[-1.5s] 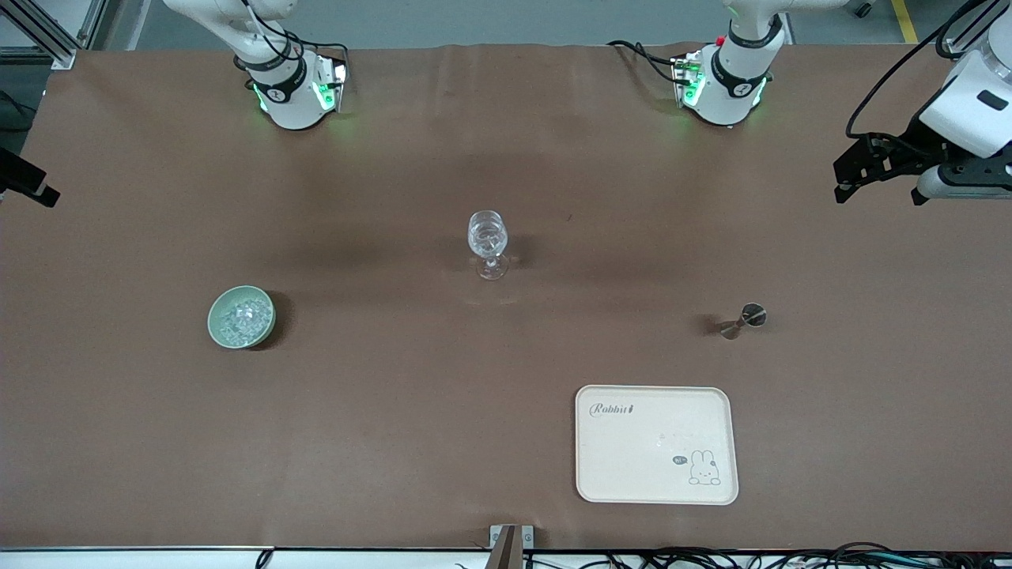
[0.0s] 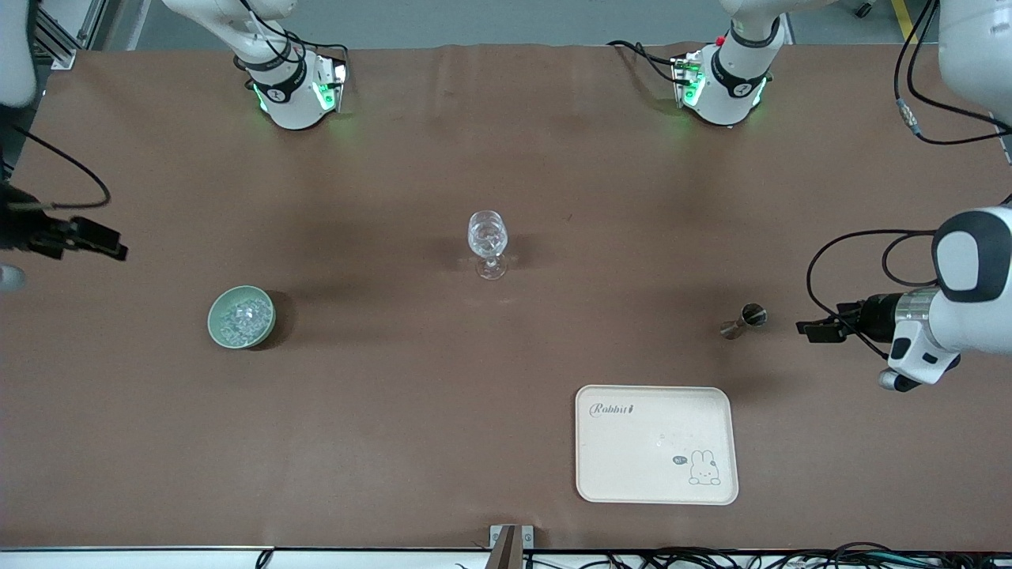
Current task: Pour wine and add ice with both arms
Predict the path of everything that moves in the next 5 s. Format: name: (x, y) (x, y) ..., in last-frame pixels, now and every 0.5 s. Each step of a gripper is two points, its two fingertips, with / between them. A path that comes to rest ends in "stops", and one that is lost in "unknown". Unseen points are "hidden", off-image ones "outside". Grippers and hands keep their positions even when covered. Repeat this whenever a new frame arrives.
steel jigger: (743, 322) (743, 322) (743, 322) (743, 322) (743, 322) (743, 322) (743, 322) (742, 324) (731, 329) (685, 326) (616, 302)
robot's left gripper: (799, 329)/(835, 311) (792, 350)/(806, 315) (777, 359)/(780, 321) (760, 357)/(763, 321) (747, 353)/(752, 315) (730, 349)/(734, 316) (727, 343)/(731, 320) (728, 336)/(729, 326) (720, 339)/(721, 329) (675, 336)/(678, 326) (608, 325)/(612, 314)
robot's right gripper: (67, 256)/(126, 258) (137, 301)/(187, 297) (199, 313)/(243, 308) (222, 316)/(252, 312) (227, 315)/(254, 312) (227, 316)/(253, 312) stops

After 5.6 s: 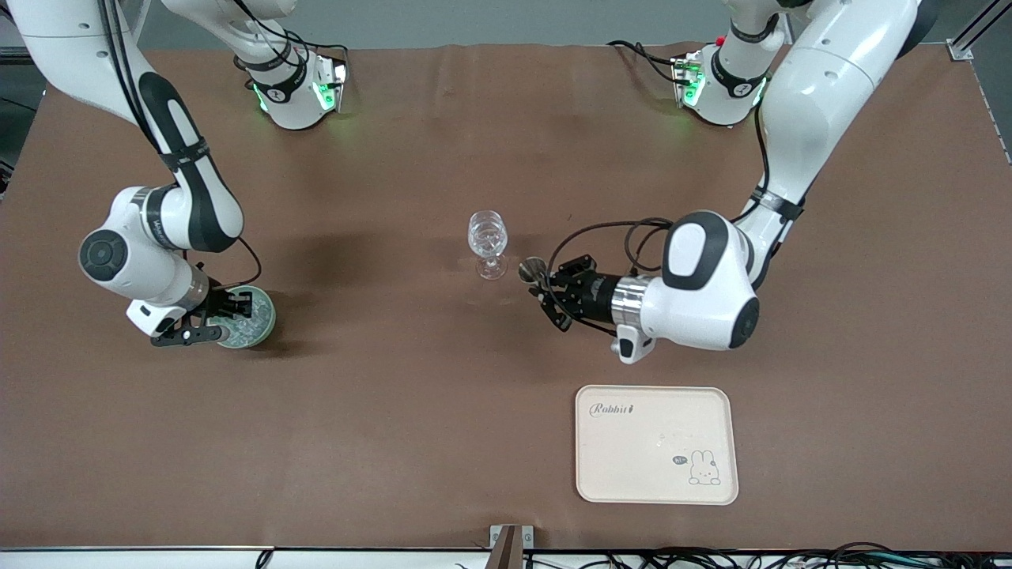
steel jigger: (531, 273) (510, 253) (499, 245) (496, 243) (496, 240) (495, 236) (495, 232) (495, 230) (495, 228) (514, 249) (538, 276)
robot's left gripper: (532, 290)/(536, 280) (523, 272)/(527, 262) (514, 263)/(518, 253) (515, 263)/(519, 253) (516, 237)/(521, 227) (514, 232)/(518, 222) (520, 240)/(523, 230) (515, 239)/(518, 229) (519, 241)/(522, 231) (517, 232)/(520, 222) (551, 287)/(554, 276)
robot's right gripper: (233, 314)/(245, 313) (168, 317)/(182, 319) (55, 271)/(73, 273) (5, 212)/(25, 215) (5, 214)/(24, 217) (8, 214)/(27, 217) (8, 214)/(27, 217) (8, 215)/(27, 218) (8, 215)/(27, 218) (8, 215)/(27, 218) (38, 213)/(57, 216)

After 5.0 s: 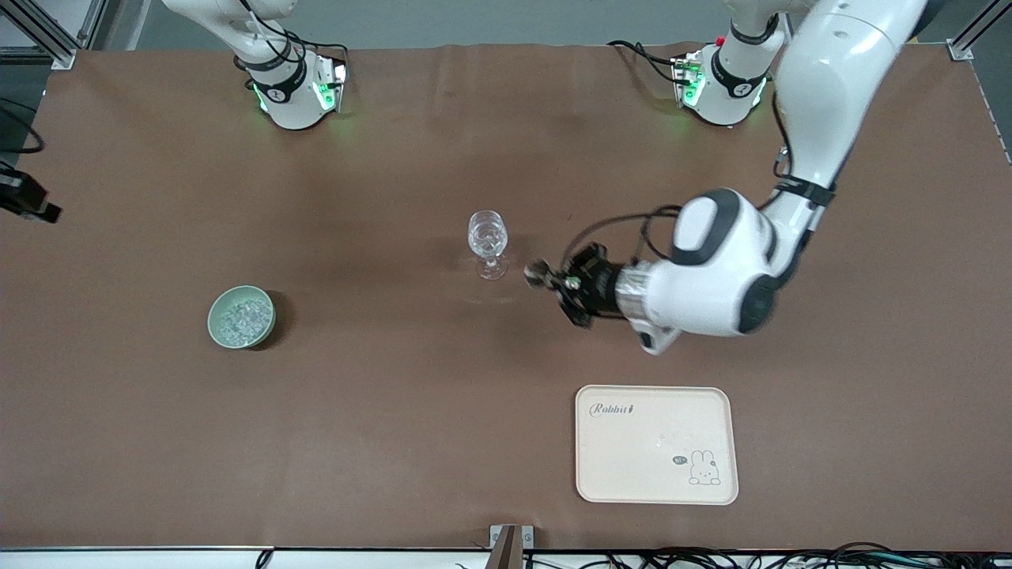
steel jigger: (538, 275) (638, 362) (712, 413) (716, 433) (707, 427) stops
robot's left gripper: (551, 287)/(553, 275) (645, 375)/(644, 362) (704, 428)/(700, 416) (707, 444)/(702, 433) (699, 438)/(694, 428) (703, 444)/(691, 415) (754, 439)/(737, 393) (804, 400)/(799, 352) (803, 374)/(820, 332) (838, 323)/(890, 302) (883, 279)/(959, 281)
robot's right gripper: (38, 213)/(56, 216) (214, 190)/(231, 194) (383, 201)/(398, 206) (445, 219)/(459, 225) (460, 226)/(473, 231) (465, 227)/(477, 232) (467, 227)/(479, 232) (465, 226)/(482, 233) (464, 226)/(483, 234) (439, 227)/(465, 239) (307, 215)/(360, 240)

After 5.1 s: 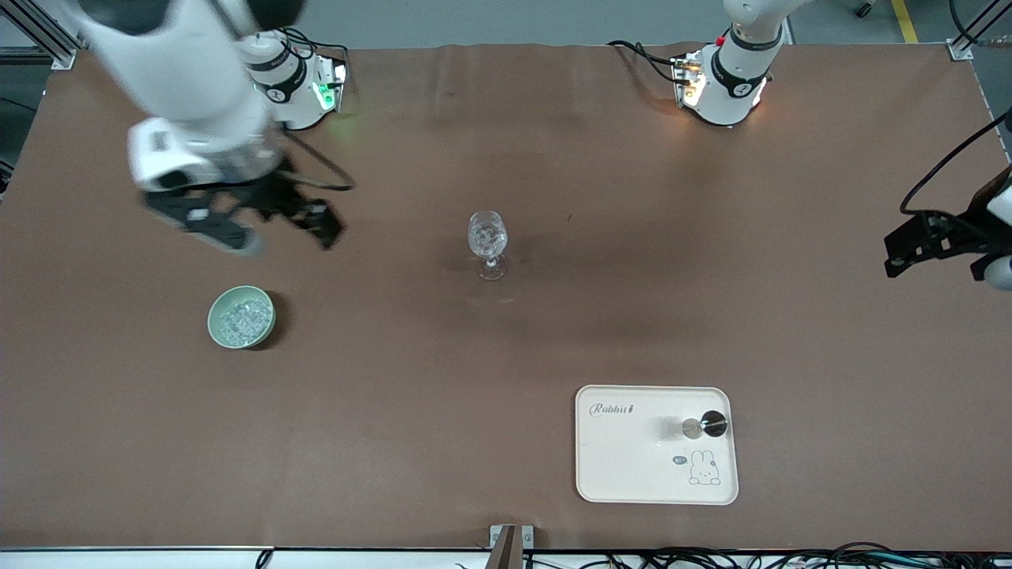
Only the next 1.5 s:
robot's left gripper: (888, 273)/(967, 276) (878, 211)/(955, 209) (882, 182)/(954, 177) (851, 191)/(921, 189)
robot's right gripper: (275, 218)/(330, 243) (44, 216)/(112, 235) outside/(28, 210) outside/(52, 206)

